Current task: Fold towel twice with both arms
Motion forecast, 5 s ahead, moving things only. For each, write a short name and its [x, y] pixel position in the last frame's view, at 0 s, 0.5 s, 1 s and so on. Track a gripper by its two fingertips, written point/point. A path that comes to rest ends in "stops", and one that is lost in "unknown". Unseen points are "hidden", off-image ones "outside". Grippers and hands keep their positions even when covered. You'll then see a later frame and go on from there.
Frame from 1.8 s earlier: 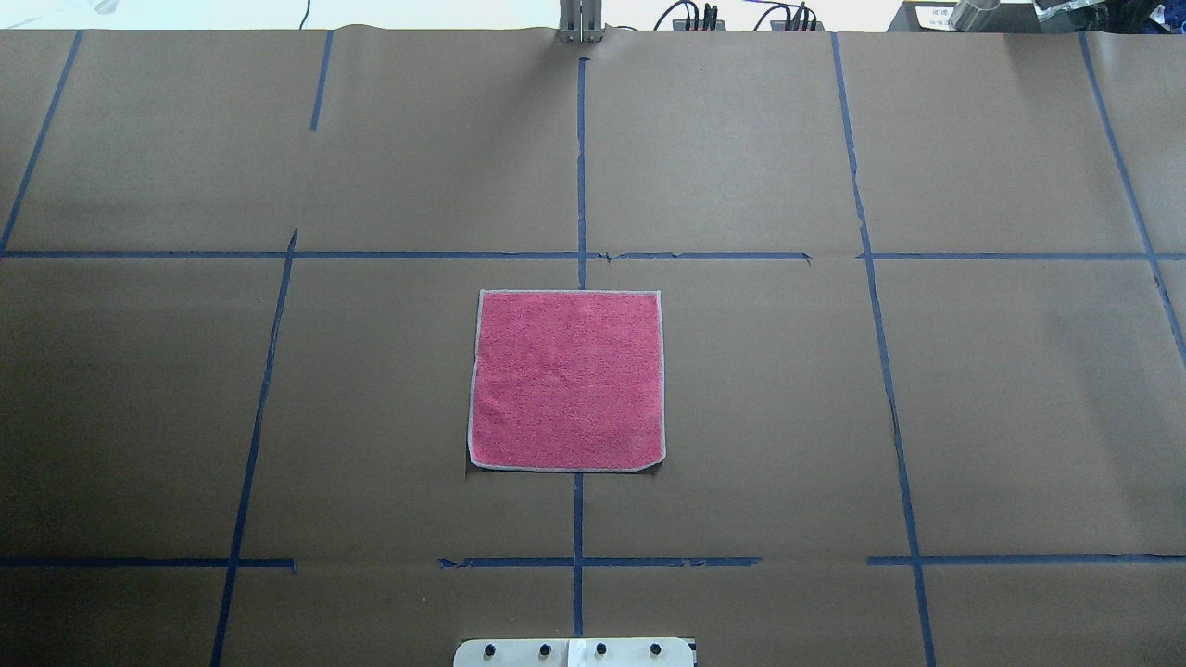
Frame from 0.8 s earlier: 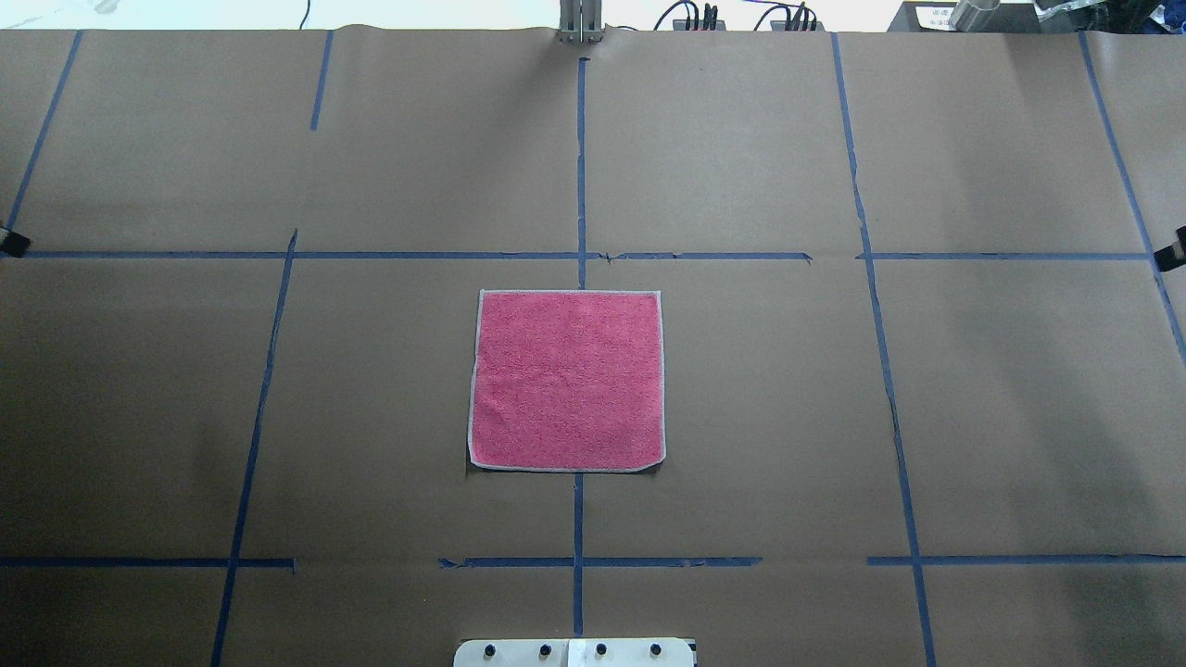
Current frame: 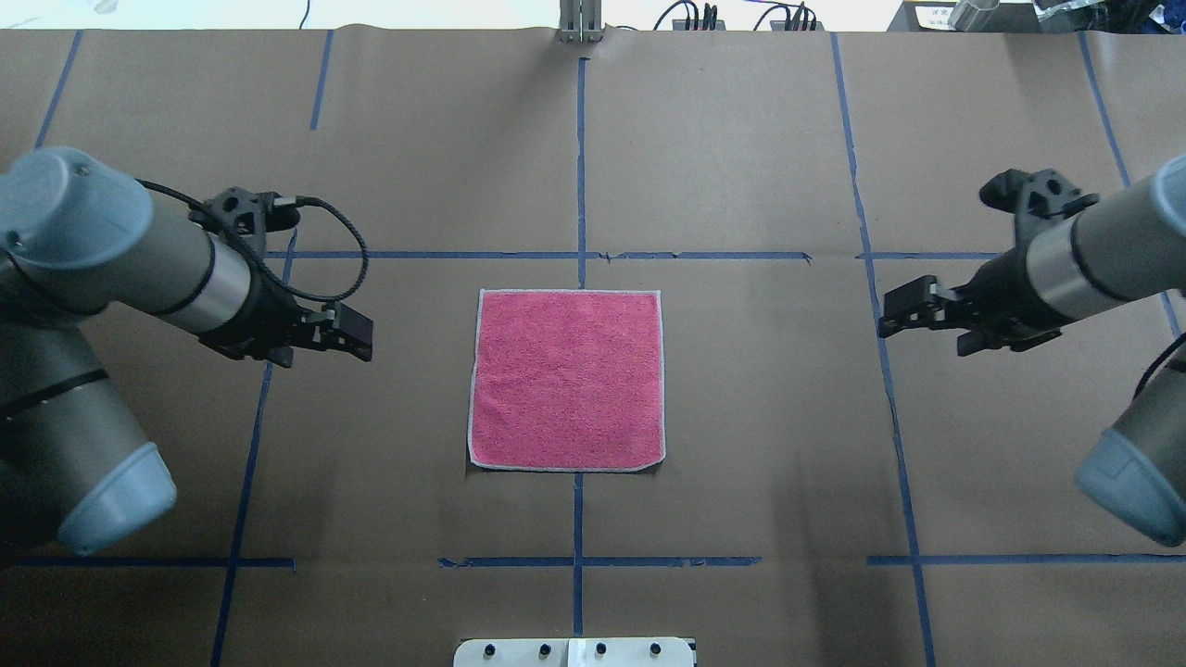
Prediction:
robot's left gripper: [301, 366]/[374, 360] [402, 454]/[474, 438] [442, 467]/[494, 451] [457, 461]/[499, 447] [456, 462]/[492, 450] [471, 458]/[481, 454] [476, 456]/[476, 456] stops
robot's right gripper: [870, 334]/[942, 352] [740, 392]/[804, 423] [665, 413]/[722, 448] [643, 423]/[694, 457] [640, 435]/[691, 468] [641, 438]/[692, 471] [638, 445]/[689, 477] [638, 449]/[680, 479] [645, 452]/[675, 473] [648, 454]/[668, 468] [651, 453]/[651, 453]

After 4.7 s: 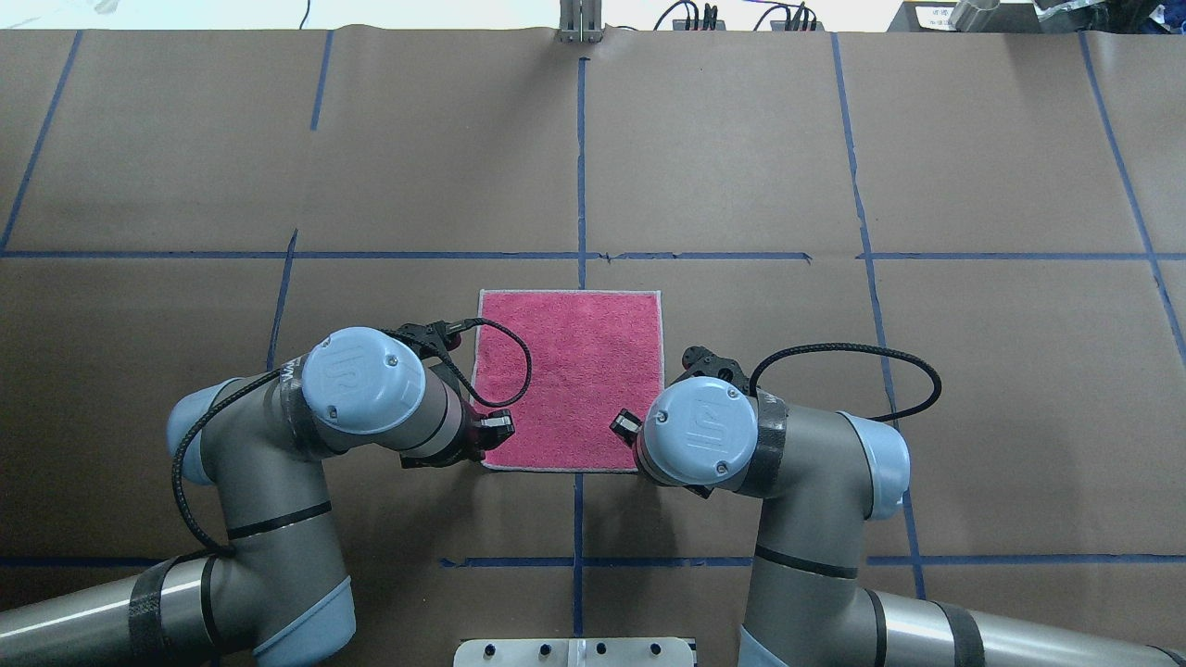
pink and grey towel: [567, 380] [569, 385] [574, 413] [574, 408] [567, 402] [567, 393] [570, 383] stops
robot's left gripper: [477, 453]/[478, 453] [486, 455]/[486, 455] [488, 466]/[488, 466] [481, 431]/[482, 430] [473, 384]/[474, 384] [469, 355]/[471, 355] [446, 332]/[486, 322] [433, 368]/[504, 353] [445, 409]/[508, 395] [448, 415]/[501, 399] [454, 419]/[496, 405]
robot's right gripper: [650, 456]/[660, 464] [655, 451]/[655, 451] [670, 459]/[670, 459] [677, 442]/[677, 442] [653, 390]/[654, 390] [663, 362]/[664, 362] [644, 316]/[677, 334] [683, 273]/[750, 299] [788, 248]/[861, 261] [815, 255]/[891, 264] [816, 256]/[892, 265]

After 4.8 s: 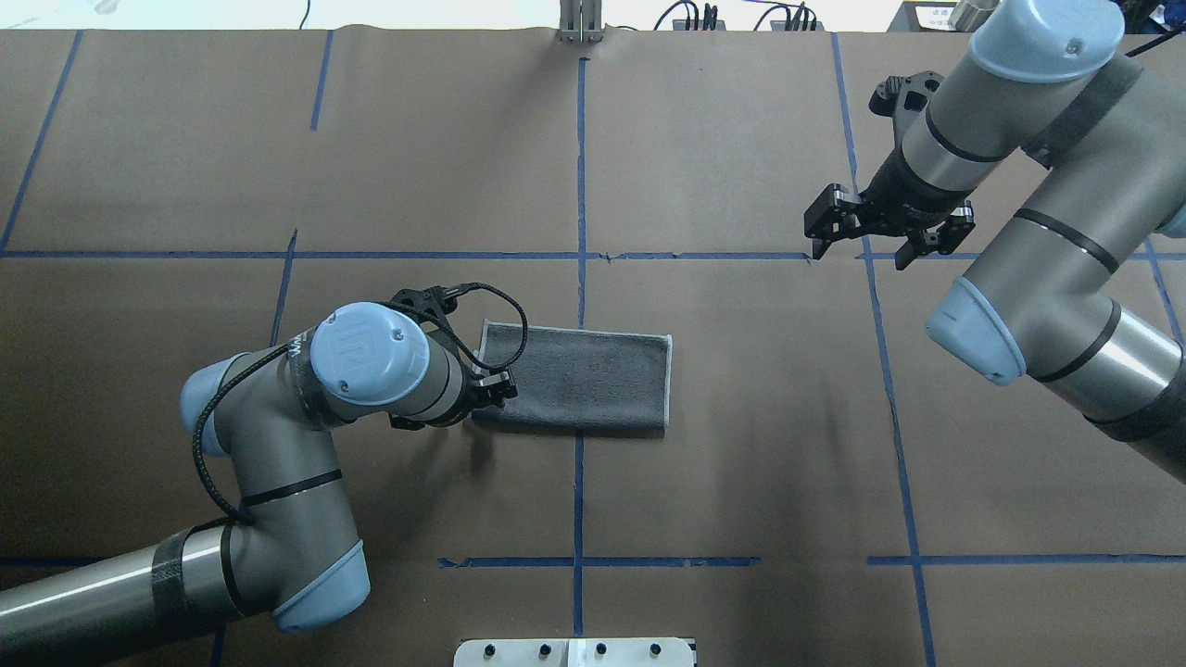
pink and grey towel: [571, 380] [570, 380] [572, 380] [595, 379] [625, 376] [639, 373] stops
robot's left gripper: [450, 418]/[498, 402] [461, 422]/[493, 411] [479, 418]/[480, 417] [518, 401]/[520, 401] [614, 368]/[615, 368] [669, 376]/[671, 375] [673, 390]/[700, 386] [606, 356]/[678, 353] [407, 271]/[477, 287] [166, 195]/[228, 225] outside
robot's right gripper: [816, 255]/[892, 265] [817, 256]/[893, 266] [819, 258]/[895, 267] [829, 263]/[905, 272] [859, 278]/[935, 284] [876, 280]/[952, 285] [877, 279]/[953, 284] [893, 269]/[970, 272] [1037, 256]/[1114, 245] outside outside

